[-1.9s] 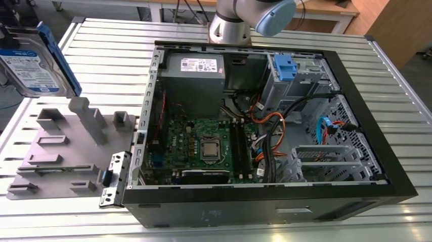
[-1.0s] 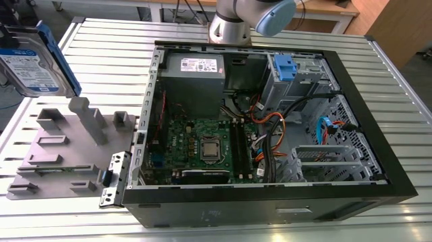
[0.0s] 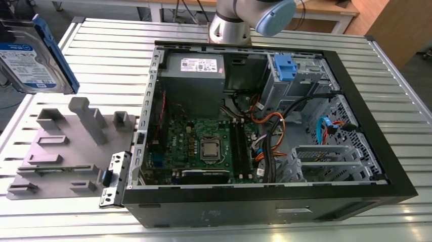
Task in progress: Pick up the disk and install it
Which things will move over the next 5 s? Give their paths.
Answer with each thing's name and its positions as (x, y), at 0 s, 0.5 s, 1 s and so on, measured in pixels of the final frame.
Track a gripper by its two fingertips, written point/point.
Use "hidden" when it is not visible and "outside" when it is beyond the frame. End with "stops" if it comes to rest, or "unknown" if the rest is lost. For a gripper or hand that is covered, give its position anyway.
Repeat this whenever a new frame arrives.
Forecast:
hard disk in blue caddy: (30, 58) (27, 52) (22, 45) (18, 38) (13, 31) (8, 25) (6, 22) (6, 22) (8, 22) (11, 22) (16, 22)
gripper: (20, 34)/(12, 43) (16, 28)/(8, 37) (10, 19)/(1, 28) (3, 10)/outside outside outside outside outside outside outside outside

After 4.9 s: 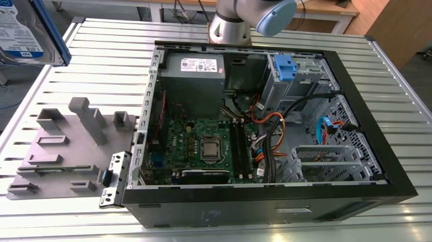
hard disk in blue caddy: (15, 22) (20, 22) (26, 23) (33, 23) (38, 23) (44, 23) (50, 24) (58, 24) (66, 24) (74, 25) (84, 25)
gripper: outside outside outside outside outside outside outside outside outside outside outside/(73, 0)

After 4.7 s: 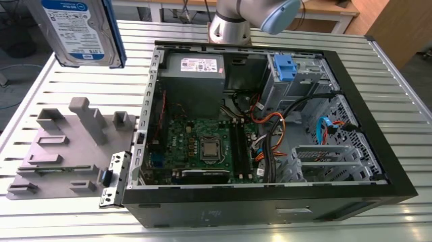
hard disk in blue caddy: (78, 25) (88, 25) (99, 25) (110, 26) (121, 27) (132, 27) (144, 28) (156, 28) (168, 28) (180, 29) (191, 29)
gripper: outside/(66, 0) outside/(79, 1) outside/(92, 1) outside/(105, 2) outside/(117, 3) outside/(130, 4) outside/(143, 4) outside/(156, 5) outside/(169, 6) outside/(182, 7) outside/(194, 7)

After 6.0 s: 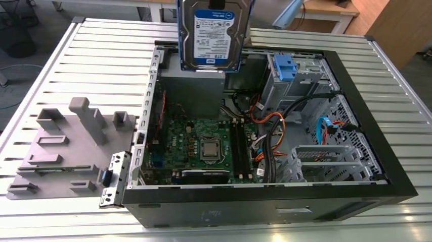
hard disk in blue caddy: (213, 30) (224, 31) (234, 31) (244, 32) (247, 32) (250, 32) stops
gripper: (217, 0)/(218, 9) (228, 1)/(229, 9) (239, 2)/(241, 10) (249, 2)/(252, 11) (257, 3)/(260, 11) stops

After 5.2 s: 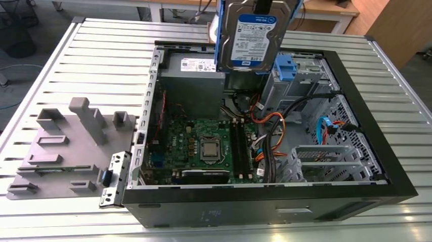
hard disk in blue caddy: (253, 34) (254, 37) (255, 41) (256, 44) (257, 48) (259, 53) (260, 57) (262, 62) (264, 69) (266, 76) (269, 83)
gripper: (258, 4)/(261, 13) (259, 7)/(262, 16) (260, 10)/(263, 20) (261, 14)/(264, 24) (263, 18)/(266, 28) (264, 21)/(267, 32) (265, 26)/(268, 37) (267, 30)/(270, 42) (269, 37)/(272, 49) (271, 45)/(275, 58) (273, 52)/(277, 66)

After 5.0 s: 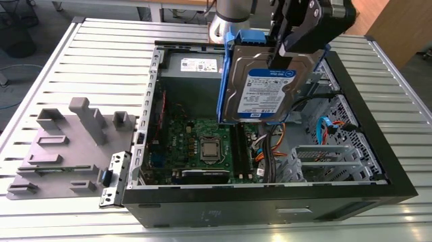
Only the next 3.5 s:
hard disk in blue caddy: (269, 83) (270, 91) (271, 98) (272, 103) (272, 105) (273, 107) (272, 109) (270, 111)
gripper: (273, 52)/(277, 66) (276, 60)/(280, 74) (278, 67)/(283, 83) (280, 73)/(285, 89) (280, 73)/(285, 90) (280, 74)/(285, 90) (279, 77)/(283, 93) (277, 80)/(282, 97)

